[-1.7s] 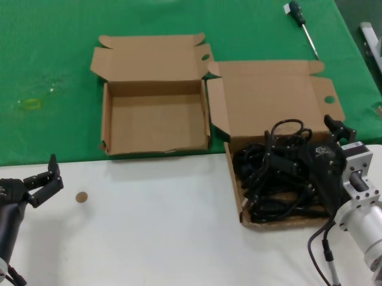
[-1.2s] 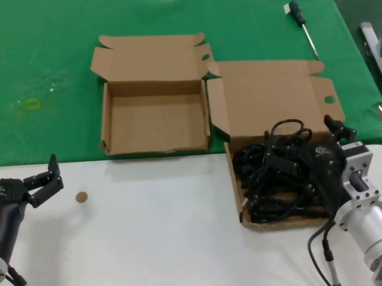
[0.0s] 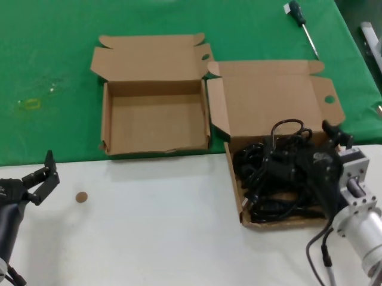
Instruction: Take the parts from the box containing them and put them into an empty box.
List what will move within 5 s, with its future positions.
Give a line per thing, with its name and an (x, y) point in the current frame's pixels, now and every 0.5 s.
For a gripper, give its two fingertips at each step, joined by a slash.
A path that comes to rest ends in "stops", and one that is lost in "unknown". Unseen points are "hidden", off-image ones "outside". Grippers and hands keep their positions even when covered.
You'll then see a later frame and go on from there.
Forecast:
black coiled power cable: (274, 161) (274, 161) (274, 161) (274, 161) (274, 161) (274, 161) (274, 161) (275, 164) (276, 165) (274, 149) (260, 130)
robot's left gripper: outside/(50, 153) (1, 153)/(43, 150) (13, 149)/(32, 148) (20, 148)/(26, 148) stops
robot's right gripper: (269, 140)/(325, 125) (275, 153)/(332, 132) (270, 183)/(305, 126) (287, 200)/(278, 135) (298, 199)/(271, 149) (293, 185)/(265, 143) (293, 178)/(270, 144) (287, 175)/(275, 158) (281, 170)/(275, 162) (290, 159)/(287, 151) (276, 127)/(274, 118)

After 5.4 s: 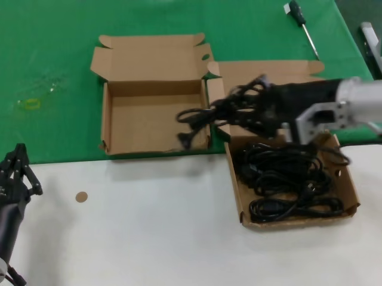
black coiled power cable: (215, 114) (162, 118) (160, 120) stops
robot's left gripper: (20, 148)/(25, 148) (20, 148)/(25, 148) (20, 148)/(25, 148) (20, 148)/(25, 148) (20, 148)/(25, 148) (20, 148)/(25, 148) (20, 148)/(26, 148) (12, 149)/(33, 148) (1, 153)/(42, 150) outside/(52, 154) outside/(54, 155)
robot's right gripper: (224, 116)/(221, 107) (170, 118)/(167, 109) (158, 118)/(155, 110) (161, 117)/(157, 107) (170, 121)/(163, 97) (184, 124)/(172, 83) (188, 130)/(174, 78) (184, 132)/(185, 73) (188, 130)/(209, 73) (205, 129)/(243, 81) (233, 130)/(284, 97)

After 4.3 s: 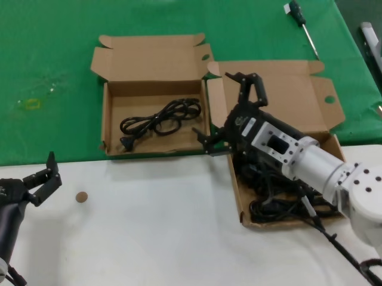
robot's right gripper: (197, 129)/(229, 77) (221, 129)/(267, 90) (255, 133)/(311, 111) (269, 135)/(326, 120) stops

